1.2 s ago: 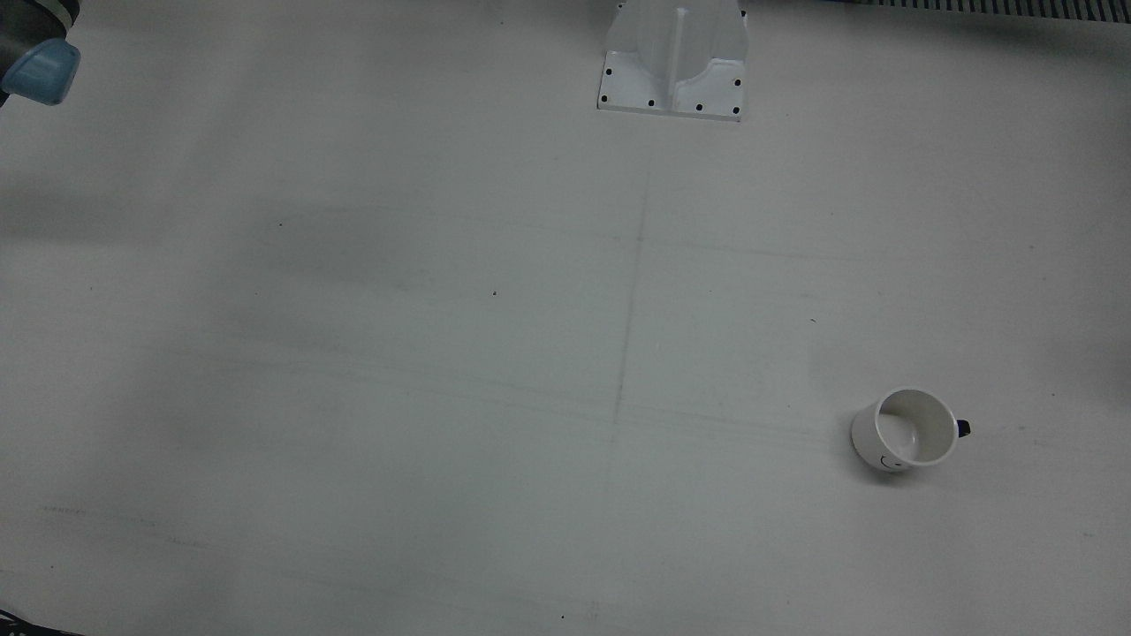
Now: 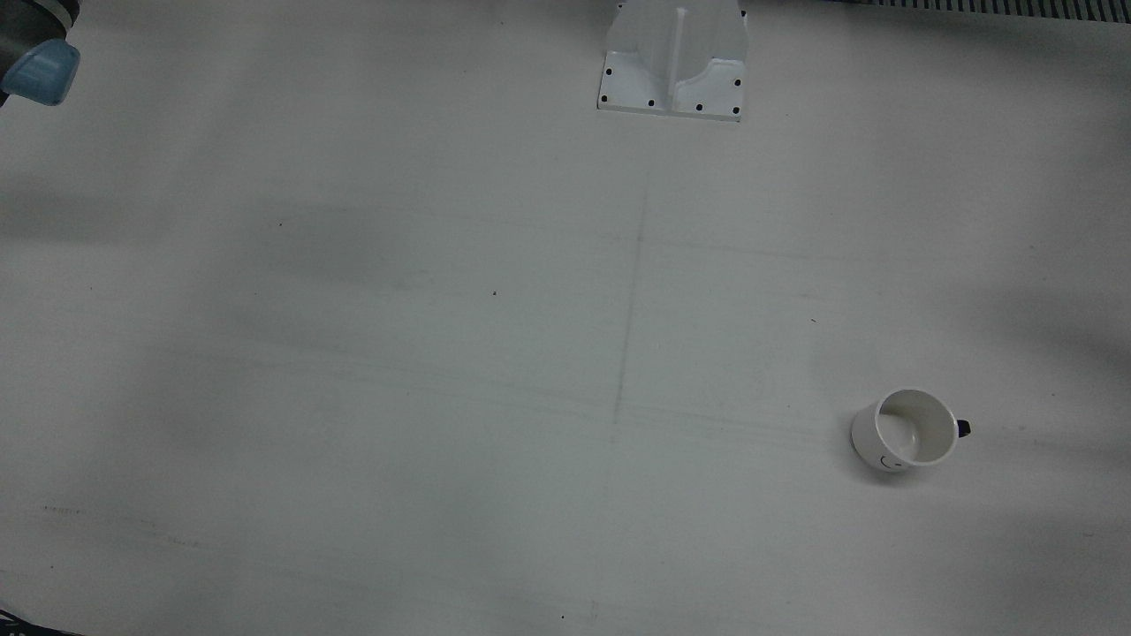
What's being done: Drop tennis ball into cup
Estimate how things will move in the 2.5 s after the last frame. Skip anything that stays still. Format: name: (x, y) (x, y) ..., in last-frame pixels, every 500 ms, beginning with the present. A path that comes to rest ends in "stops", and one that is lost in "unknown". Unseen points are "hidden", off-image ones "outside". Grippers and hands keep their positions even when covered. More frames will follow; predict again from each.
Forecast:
yellow tennis ball: hidden hidden hidden (937, 426) (919, 432) (903, 436)

